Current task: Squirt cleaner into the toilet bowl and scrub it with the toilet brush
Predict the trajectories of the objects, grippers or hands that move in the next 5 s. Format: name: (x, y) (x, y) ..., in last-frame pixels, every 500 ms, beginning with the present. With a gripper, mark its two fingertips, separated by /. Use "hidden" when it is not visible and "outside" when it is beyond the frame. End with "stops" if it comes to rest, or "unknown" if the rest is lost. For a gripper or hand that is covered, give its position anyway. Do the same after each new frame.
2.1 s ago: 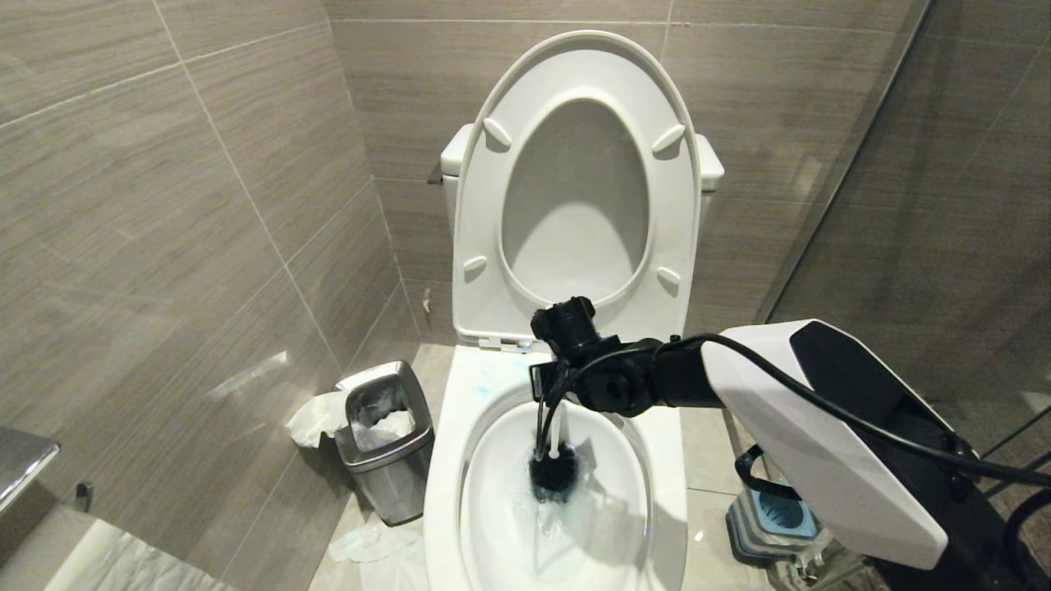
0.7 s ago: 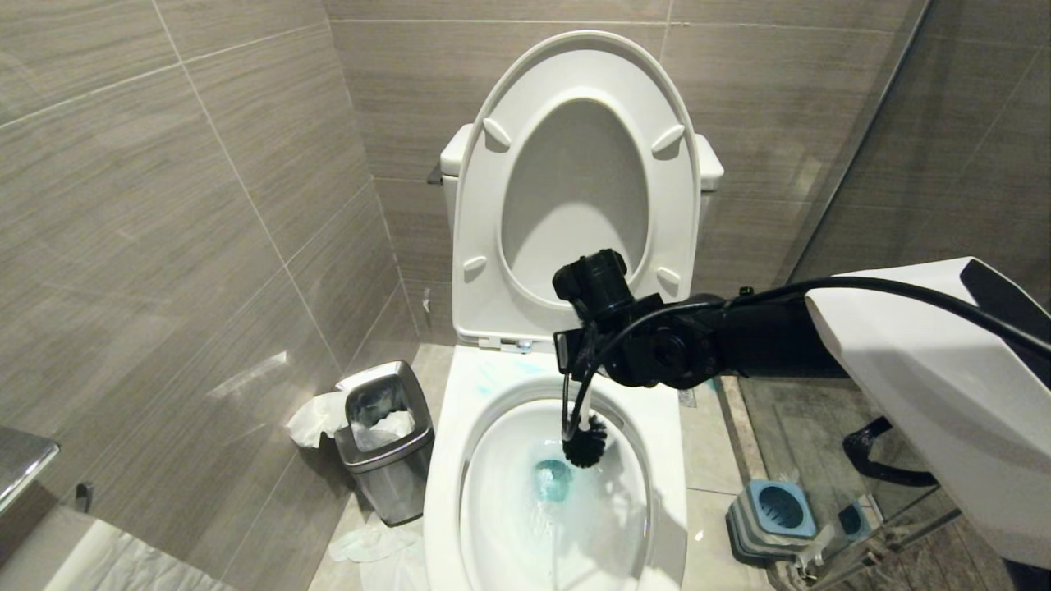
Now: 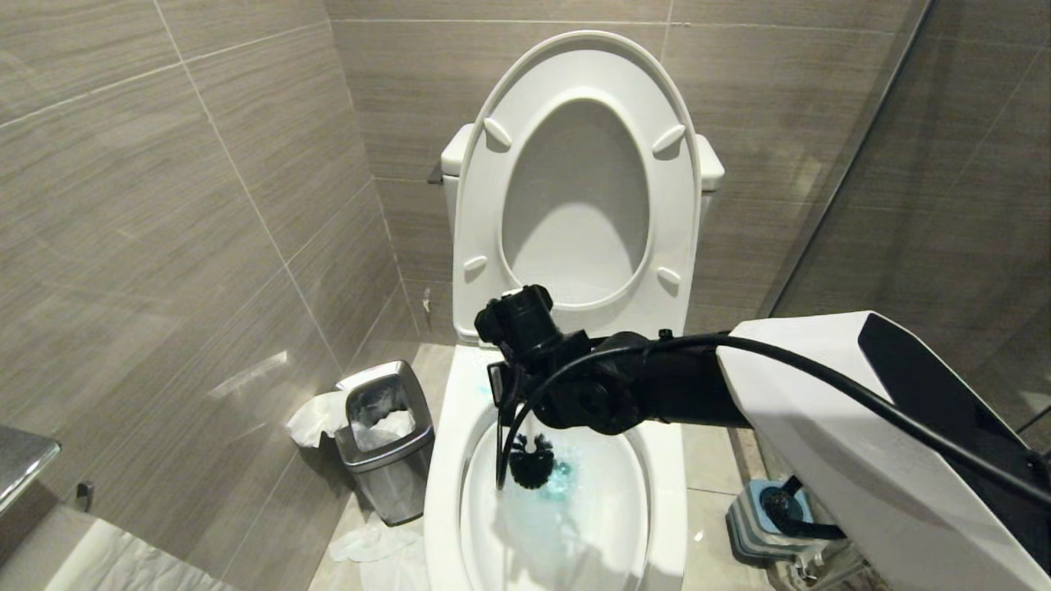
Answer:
toilet brush with white handle and black bristles: (527, 401) (555, 465) (598, 426) (603, 379) (551, 378) (530, 419) (568, 461) (595, 405) (567, 383) (543, 428) (554, 456)
robot's right gripper: (523, 364)/(533, 362) (547, 426)/(559, 422) (618, 399)/(630, 397) (611, 330)/(622, 330) (556, 338)/(566, 338) (528, 385)/(538, 383) (587, 428)/(598, 426) (621, 370)/(632, 369) (576, 338)/(586, 337) (520, 379)/(530, 377) (563, 434)/(575, 430)

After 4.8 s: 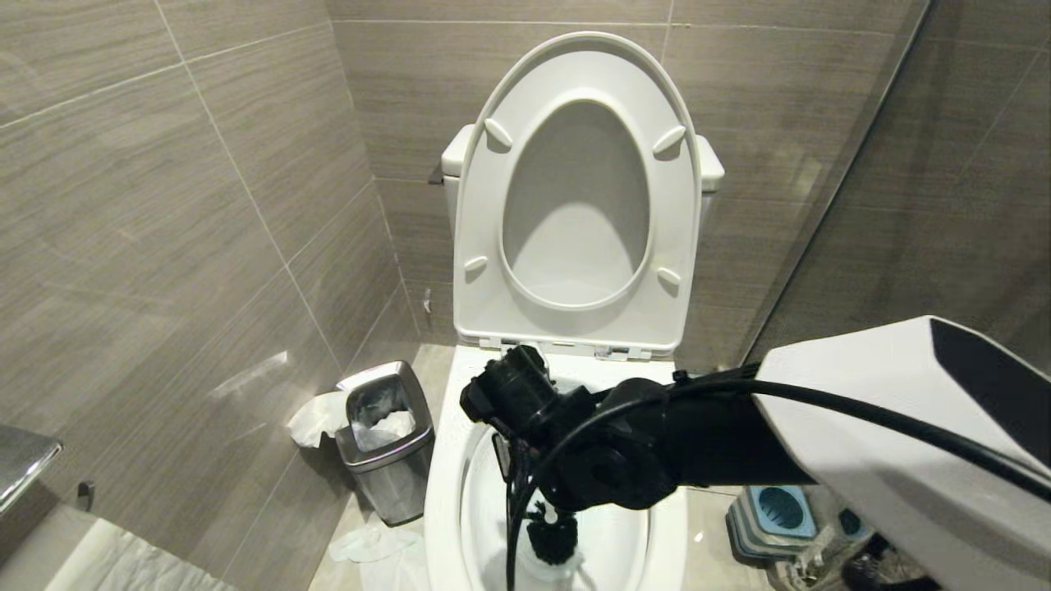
toilet brush with white handle and black bristles: (535, 465) (582, 443) (569, 447) (541, 457) (512, 468) (558, 460) (576, 391) (570, 378) (563, 413) (564, 411) (568, 402)
robot's right gripper: (536, 427)/(547, 424) (587, 414)/(599, 411) (582, 348)/(593, 347) (528, 355)/(538, 354) (510, 432)/(521, 428) (567, 435)/(579, 432) (580, 362)/(592, 360) (572, 350)/(582, 349) (563, 387)/(573, 385) (564, 380)/(574, 378) (569, 373)/(580, 370)

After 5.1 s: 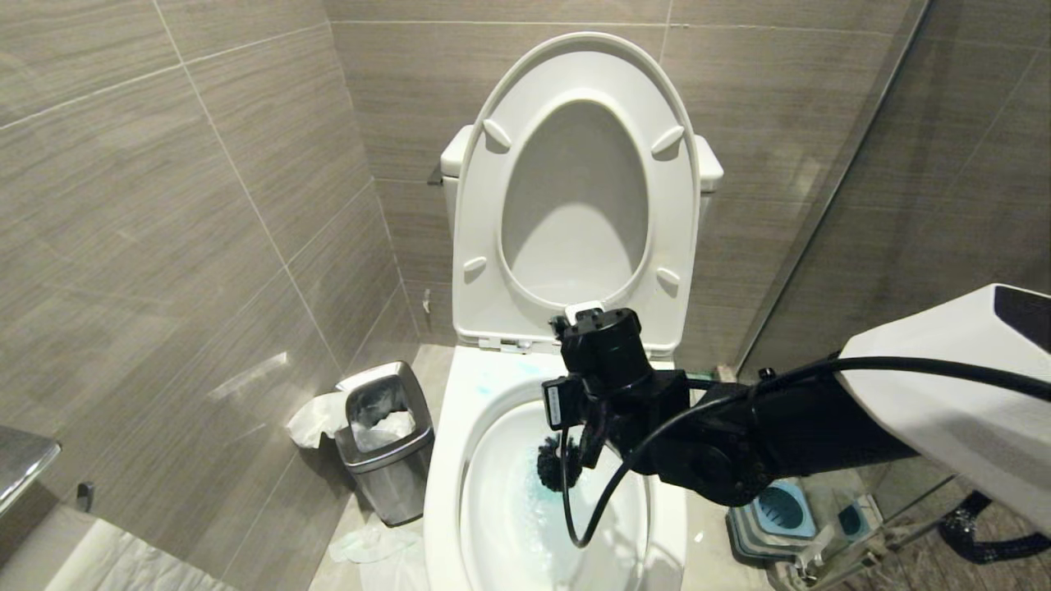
toilet brush with white handle and black bristles: (568, 401) (574, 411) (579, 422) (574, 428) (548, 427) (524, 424) (552, 422) (585, 433) (550, 444) (567, 428) (591, 409)
robot's right gripper: (568, 375)/(578, 373) (553, 400)/(563, 398) (556, 399)/(566, 397) (582, 401)/(593, 397) (557, 420)/(568, 416) (516, 392)/(526, 389) (552, 366)/(562, 363) (582, 408)/(592, 405) (547, 421)/(558, 417) (527, 358)/(538, 355) (580, 340)/(590, 338)

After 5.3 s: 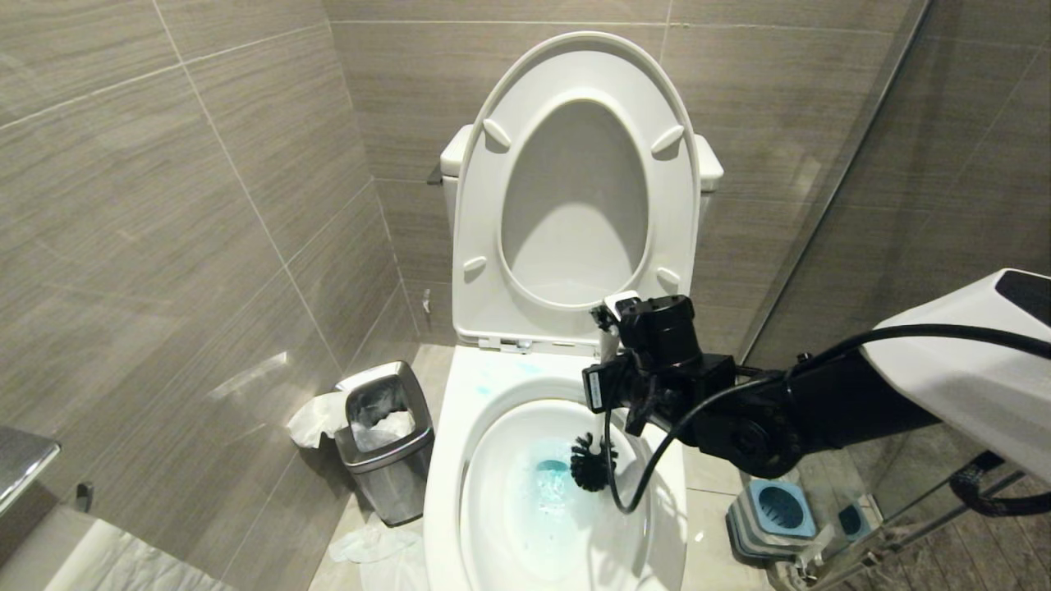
toilet brush with white handle and black bristles: (604, 399) (594, 439) (540, 428) (546, 389) (575, 392) (578, 416) (552, 386) (561, 407) (560, 417) (571, 383) (583, 363)
robot's right gripper: (598, 364)/(608, 361) (589, 406)/(600, 403) (542, 387)/(553, 384) (531, 348)/(541, 346) (572, 353)/(581, 352) (576, 380)/(587, 377) (548, 350)/(559, 348) (557, 374)/(567, 372) (559, 382)/(568, 380) (569, 349)/(579, 347) (579, 331)/(589, 329)

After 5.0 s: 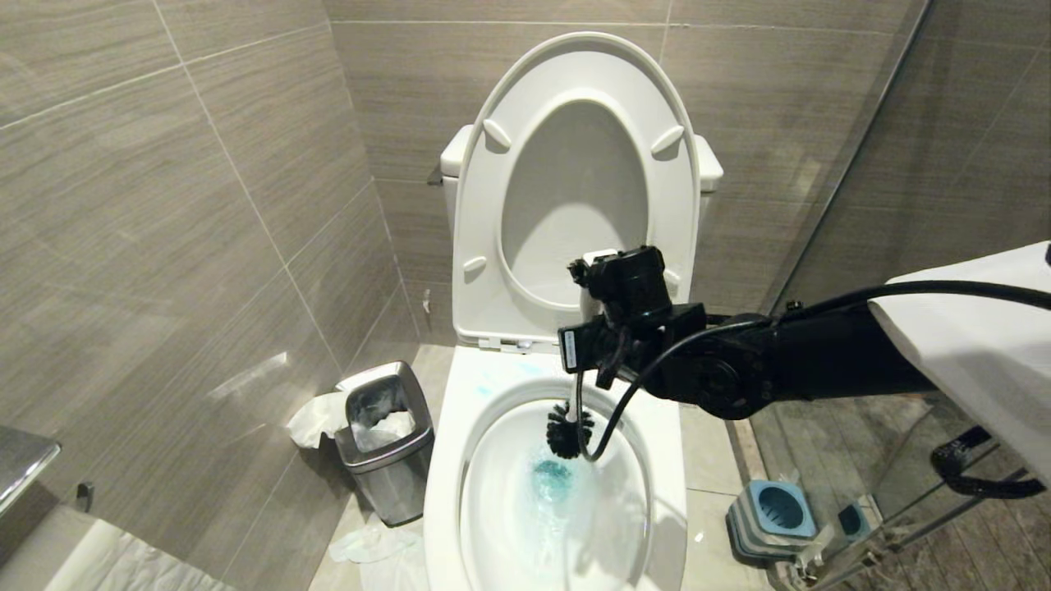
toilet brush with white handle and black bristles: (583, 363) (565, 401) (571, 404) (580, 389) (589, 375) (578, 394) (570, 379) (551, 399) (532, 426) (547, 409) (561, 393)
robot's right gripper: (579, 331)/(589, 329) (562, 373)/(571, 372) (569, 375)/(578, 373) (598, 321)/(609, 318) (595, 329)/(605, 326) (576, 365)/(586, 363) (570, 344)/(579, 342) (535, 356)/(544, 354) (528, 402)/(539, 398) (577, 411)/(588, 408) (596, 367)/(606, 364)

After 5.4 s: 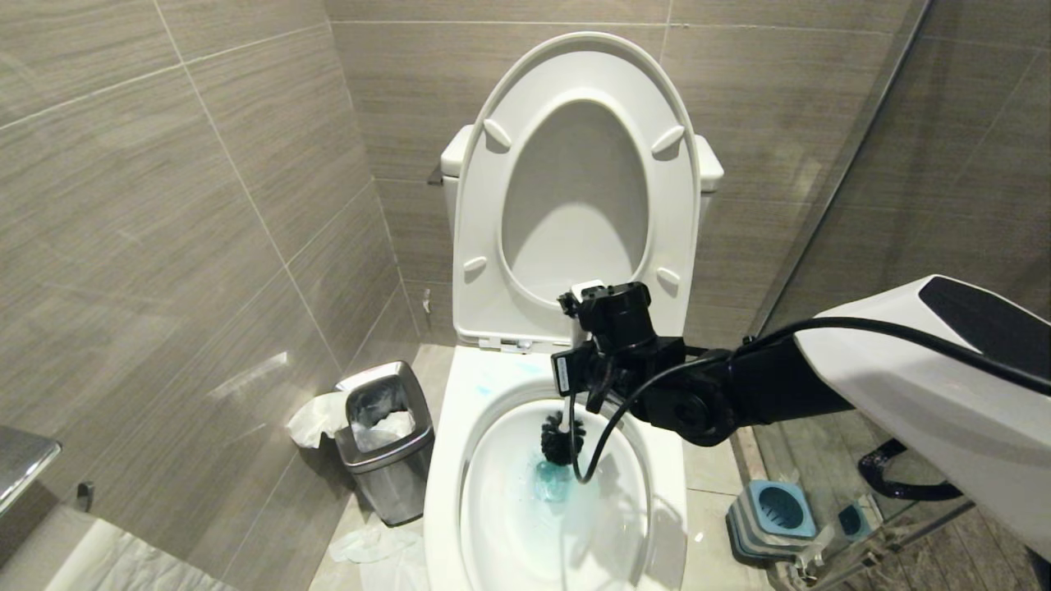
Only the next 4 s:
toilet brush with white handle and black bristles: (573, 379) (571, 393) (569, 407) (582, 389) (605, 350) (609, 337) (601, 341) stops
robot's right gripper: (571, 351)/(581, 349) (562, 382)/(570, 380) (562, 395)/(570, 393) (575, 362)/(586, 360) (605, 327)/(617, 324) (600, 309)/(613, 307) (598, 315)/(610, 313) stops

